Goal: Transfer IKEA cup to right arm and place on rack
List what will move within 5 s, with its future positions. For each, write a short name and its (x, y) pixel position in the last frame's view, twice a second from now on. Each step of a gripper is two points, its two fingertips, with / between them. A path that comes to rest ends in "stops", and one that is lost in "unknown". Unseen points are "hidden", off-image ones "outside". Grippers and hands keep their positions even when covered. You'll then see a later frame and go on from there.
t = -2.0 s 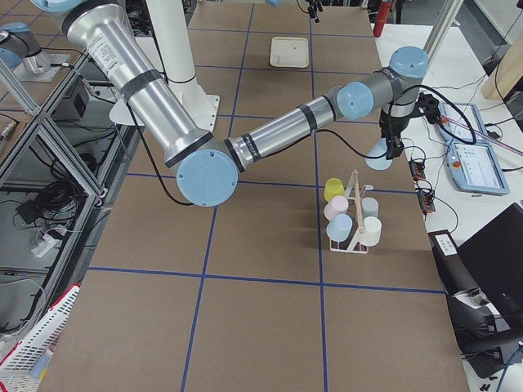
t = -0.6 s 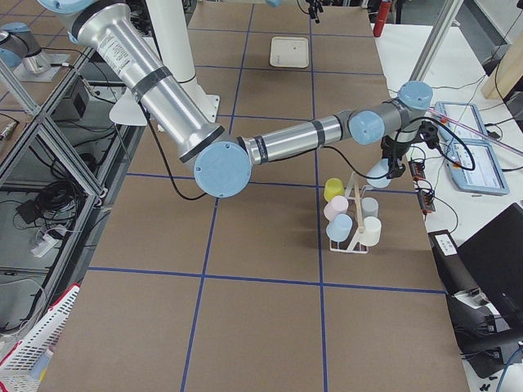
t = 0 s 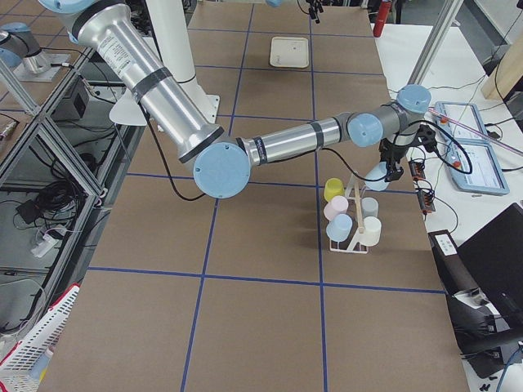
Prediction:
light blue cup: (378, 177) (375, 179) (373, 181) (370, 184) (368, 185) (366, 186) (366, 188) (367, 191) stops
robot's left gripper: (321, 12)/(317, 22) (321, 12)/(317, 22) (321, 12)/(317, 23) (321, 12)/(317, 23) (321, 12)/(317, 23) (321, 12)/(317, 23) (321, 12)/(317, 23) (322, 12)/(318, 23) (323, 9)/(320, 19) outside/(317, 8) outside/(310, 4)
robot's right gripper: (382, 165)/(387, 180) (379, 167)/(384, 182) (377, 171)/(382, 185) (372, 172)/(377, 187) (368, 174)/(373, 189) (367, 177)/(371, 191) (365, 174)/(371, 193) (367, 172)/(374, 193) (373, 159)/(379, 181) (349, 152)/(353, 175) (327, 163)/(329, 187)

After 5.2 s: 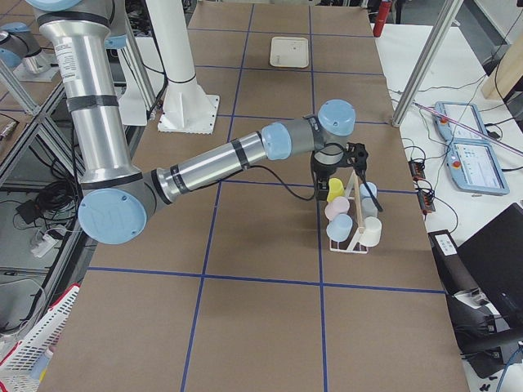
robot's left gripper: outside/(309, 0) outside outside outside outside outside outside stops
robot's right gripper: (319, 172)/(320, 197) (308, 186)/(308, 211) (304, 204)/(306, 232) (297, 233)/(302, 263) (276, 251)/(280, 283) (265, 258)/(267, 289) (262, 260)/(264, 292) (265, 256)/(265, 287) (269, 253)/(270, 282) (271, 250)/(272, 280) (270, 241)/(272, 271)

